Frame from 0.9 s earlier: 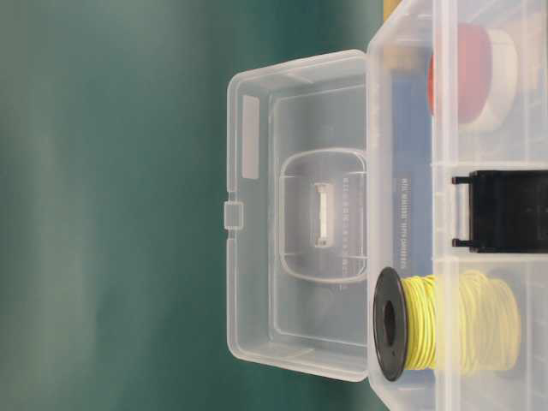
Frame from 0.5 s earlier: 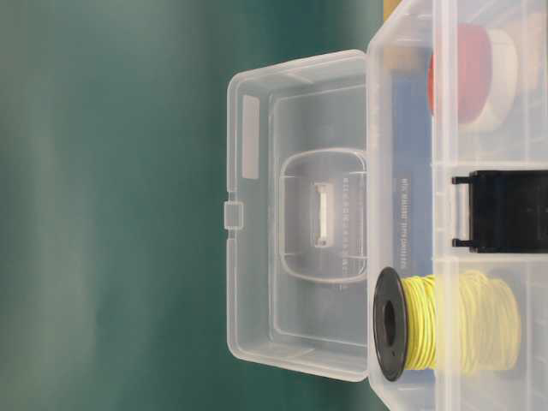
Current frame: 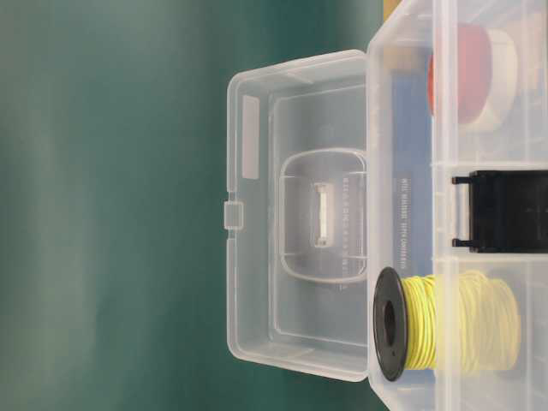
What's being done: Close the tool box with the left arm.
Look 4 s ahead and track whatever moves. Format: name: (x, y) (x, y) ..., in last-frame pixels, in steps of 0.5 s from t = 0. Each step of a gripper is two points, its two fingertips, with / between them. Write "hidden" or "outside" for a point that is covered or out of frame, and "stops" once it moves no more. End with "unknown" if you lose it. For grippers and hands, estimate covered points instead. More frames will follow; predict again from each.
translucent plastic tool box lid: (297, 216) (297, 216) (297, 216) (293, 216) (292, 214) (295, 210) (349, 210) (370, 210) (370, 210)
black robot gripper: outside (153, 277)/(153, 303) (216, 262)/(212, 277) (240, 260)/(234, 267) (245, 302)/(240, 311) (269, 360)/(264, 373) outside outside outside

